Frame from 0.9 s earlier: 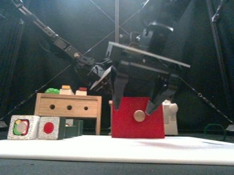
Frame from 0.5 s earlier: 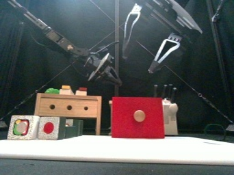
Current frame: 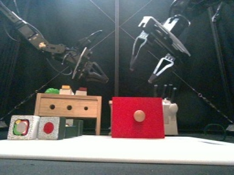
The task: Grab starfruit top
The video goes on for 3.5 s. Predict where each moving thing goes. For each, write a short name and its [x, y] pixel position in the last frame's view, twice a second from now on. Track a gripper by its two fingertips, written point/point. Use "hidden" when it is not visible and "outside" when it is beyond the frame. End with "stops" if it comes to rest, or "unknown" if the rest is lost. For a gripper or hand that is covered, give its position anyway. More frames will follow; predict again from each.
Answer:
left gripper: [108, 81]/[104, 82] [100, 79]/[96, 81] [92, 77]/[88, 79] [88, 77]/[84, 79] [87, 78]/[83, 80] [87, 80]/[83, 82] [87, 85]/[83, 87] [87, 85]/[83, 87]
right gripper: [132, 71]/[150, 82] [134, 83]/[150, 91] [137, 95]/[149, 99] [141, 105]/[151, 107] [139, 104]/[150, 106] [139, 107]/[149, 109] [139, 112]/[147, 115] [139, 114]/[147, 117]

